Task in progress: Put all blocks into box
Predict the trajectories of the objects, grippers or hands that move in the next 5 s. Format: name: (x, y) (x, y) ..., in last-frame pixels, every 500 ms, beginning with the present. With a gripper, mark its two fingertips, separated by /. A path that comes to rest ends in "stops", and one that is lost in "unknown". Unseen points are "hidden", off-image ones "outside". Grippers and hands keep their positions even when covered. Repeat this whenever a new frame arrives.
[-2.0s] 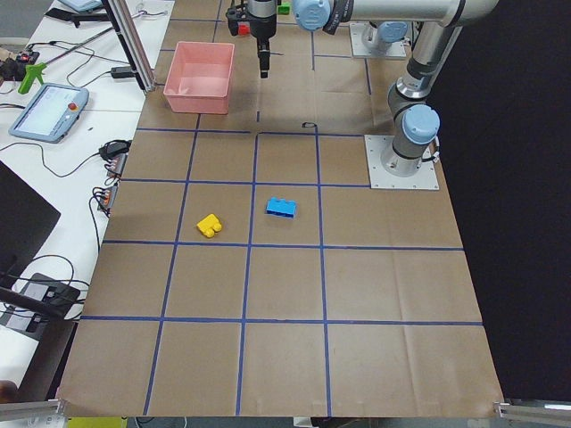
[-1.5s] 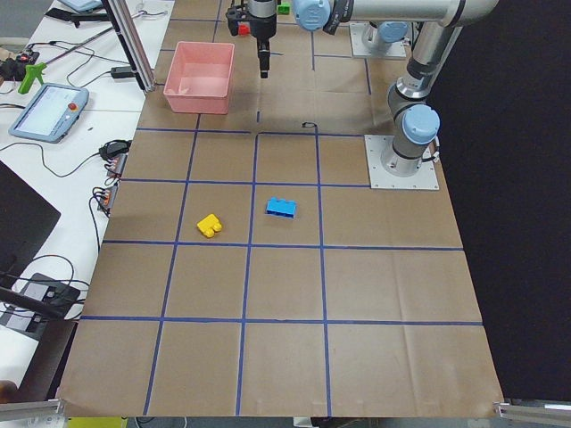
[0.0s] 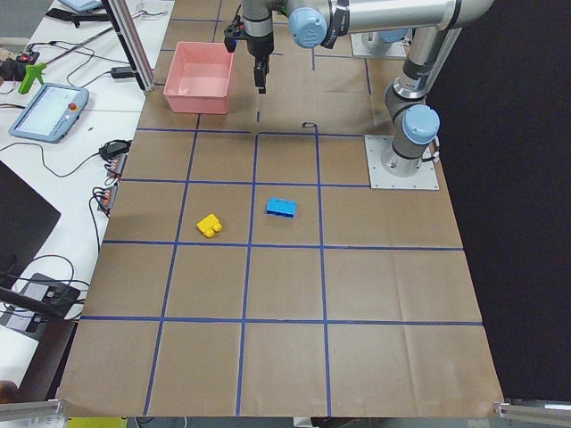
blue block: (281, 208) (281, 208) (281, 208) (281, 208) (281, 208) (281, 208) (281, 208) (281, 208) (280, 210) (274, 203) (244, 162)
robot's left gripper: (263, 96)/(265, 77) (271, 147)/(275, 124) (280, 178)/(285, 154) (275, 197)/(280, 174) (273, 210)/(277, 187) (278, 213)/(282, 192) (275, 219)/(280, 198) (273, 219)/(278, 199) (273, 217)/(277, 202) (269, 215)/(273, 201) (252, 190)/(256, 175)
robot's right gripper: (278, 5)/outside (278, 5)/outside (277, 1)/outside outside outside outside (282, 7)/outside stops

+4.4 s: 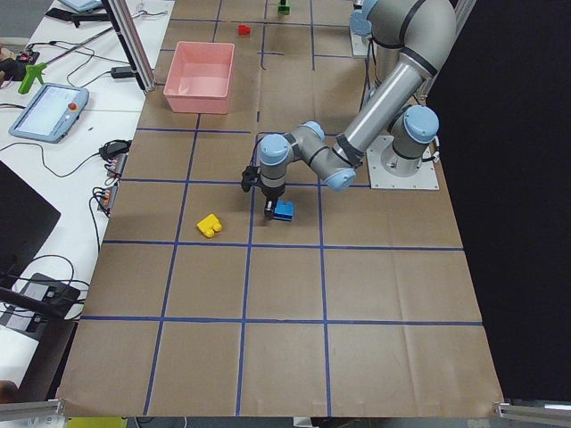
blue block: (279, 210) (249, 170) (220, 129) (190, 89) (196, 77) (192, 85) hidden hidden hidden hidden (191, 92)
green block: (284, 8) hidden hidden hidden hidden hidden hidden hidden (200, 79) stops
robot's left gripper: (271, 216)/(274, 202) (257, 197)/(260, 182) (221, 157)/(224, 142) (181, 97)/(183, 84) (189, 81)/(190, 69) (194, 79)/(194, 68) (188, 71)/(188, 55) (185, 92)/(186, 73) (198, 140)/(198, 118) (205, 192)/(199, 169) (206, 225)/(194, 203)
robot's right gripper: (284, 10)/(284, 2) (284, 9)/(284, 2) outside outside outside outside (215, 5)/outside (199, 37)/(198, 31) (196, 58)/(194, 50) (202, 60)/(200, 50) (209, 28)/(209, 18)

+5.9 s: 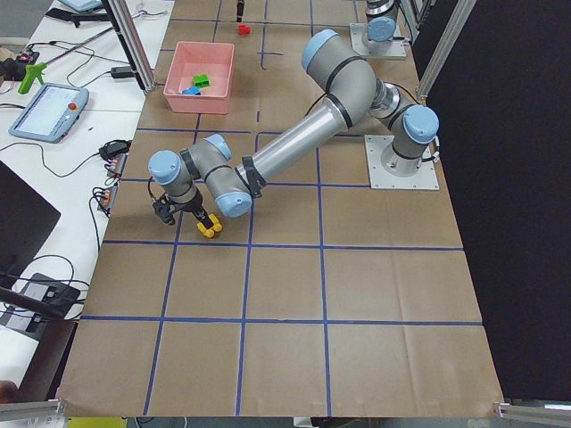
yellow block: (210, 226) (210, 226) (210, 226) (206, 216) (193, 181) (180, 146) (185, 121) (191, 96) (198, 78) (211, 90) (217, 95)
red block: (244, 29) (244, 29) (244, 29) (242, 26) (235, 14) (229, 2) hidden hidden hidden (206, 54) (202, 69)
robot's left gripper: (210, 226)/(196, 208) (218, 233)/(205, 216) (218, 235)/(206, 220) (216, 233)/(207, 222) (204, 223)/(196, 210) (184, 163)/(181, 149) (188, 104)/(188, 92) (197, 87)/(198, 76) (190, 84)/(192, 71) (186, 76)/(188, 59) (200, 83)/(202, 65)
robot's right gripper: (240, 22)/(240, 12) (241, 32)/(242, 22) (243, 36)/(243, 27) (243, 35)/(243, 30) (237, 25)/(238, 21) (228, 6)/(228, 2) (220, 8)/(220, 4) (215, 19)/(216, 17) (210, 29)/(212, 28) (204, 40)/(206, 38) (201, 41)/(207, 39)

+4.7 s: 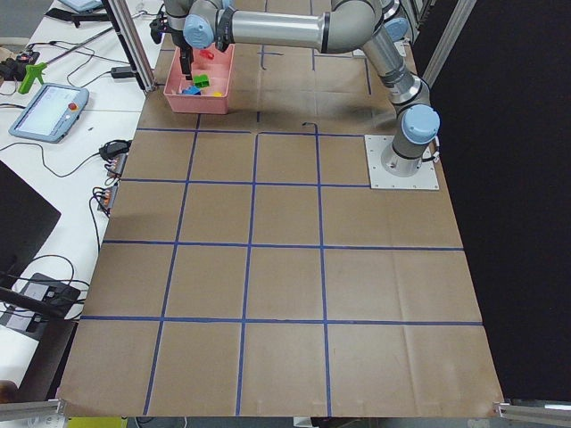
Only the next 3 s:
red block: (206, 54) (202, 69) stops
robot's left gripper: (190, 80)/(192, 63) (217, 78)/(220, 60) (252, 78)/(255, 60) (260, 79)/(262, 60) stops
robot's right gripper: (202, 42)/(206, 40) (201, 41)/(207, 38) (208, 26)/(212, 22) (253, 3)/outside outside stops

